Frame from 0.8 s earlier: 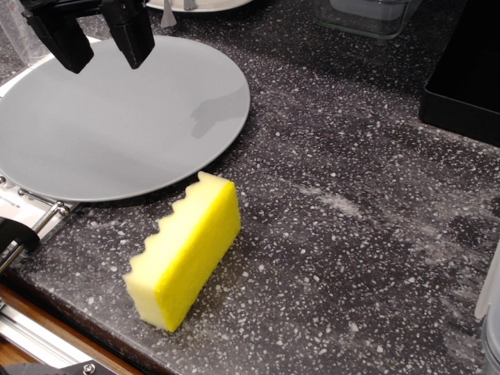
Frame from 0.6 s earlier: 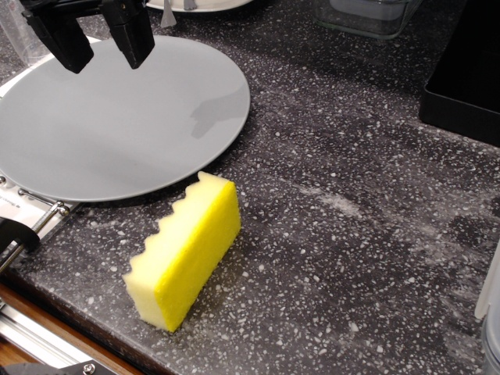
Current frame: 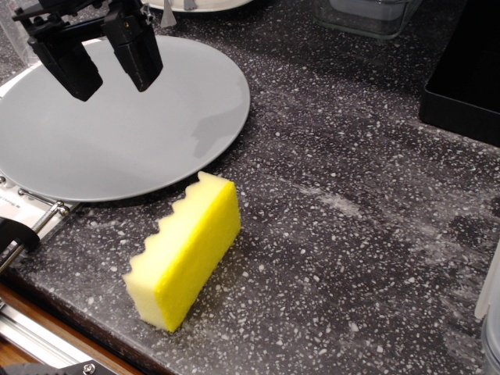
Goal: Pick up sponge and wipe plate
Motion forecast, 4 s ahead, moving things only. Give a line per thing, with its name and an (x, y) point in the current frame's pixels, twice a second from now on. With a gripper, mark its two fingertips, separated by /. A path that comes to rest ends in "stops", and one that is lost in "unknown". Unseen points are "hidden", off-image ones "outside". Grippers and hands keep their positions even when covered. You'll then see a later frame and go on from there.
yellow sponge: (184, 252) (184, 252) (185, 253) (188, 256) (186, 195) (184, 118) (169, 103) (133, 104) (52, 107)
black robot gripper: (88, 97)/(145, 88) (127, 151)/(189, 152) (156, 195)/(219, 202) (171, 227)/(228, 234) (175, 170)/(220, 175) (178, 92)/(209, 93) (161, 80)/(187, 80) (123, 83)/(147, 82) (39, 87)/(64, 87)

